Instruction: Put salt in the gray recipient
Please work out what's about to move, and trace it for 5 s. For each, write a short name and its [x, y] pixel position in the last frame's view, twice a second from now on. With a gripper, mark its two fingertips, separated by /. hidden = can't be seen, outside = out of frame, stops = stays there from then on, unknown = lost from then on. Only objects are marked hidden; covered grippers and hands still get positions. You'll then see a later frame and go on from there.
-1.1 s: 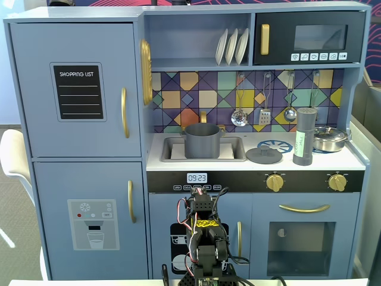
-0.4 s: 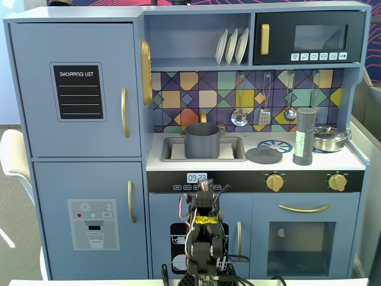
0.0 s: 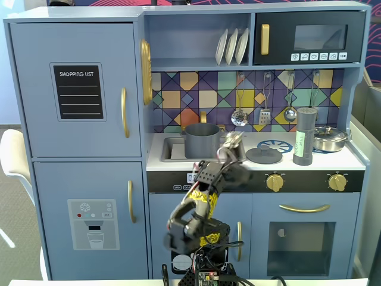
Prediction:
gray salt shaker: [304, 136] [304, 136] [304, 136] [303, 134] [303, 132] [264, 119] [215, 104] [185, 94] [187, 102] [187, 103] [187, 105]
black robot gripper: [238, 171]/[249, 175] [279, 145]/[298, 147] [293, 141]/[313, 142] [295, 134]/[314, 135] [296, 127]/[315, 129] [260, 118]/[276, 115] [216, 108]/[227, 99] [188, 102]/[197, 90] [188, 110]/[198, 98] stops

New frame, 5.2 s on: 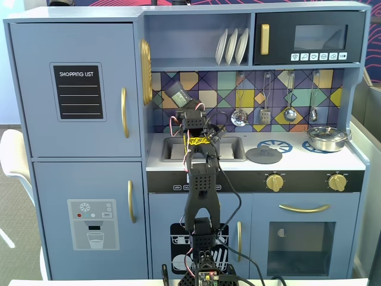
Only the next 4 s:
gray salt shaker: [187, 106] [218, 98] [293, 116] [298, 127] [301, 135] stops
black robot gripper: [187, 113]/[198, 101] [220, 107]/[221, 88] [288, 110]/[307, 111] [292, 120]/[311, 122] [295, 129]/[314, 130] [293, 132]/[311, 134] [261, 150]/[273, 154] [210, 188]/[215, 188] [201, 201]/[205, 201]

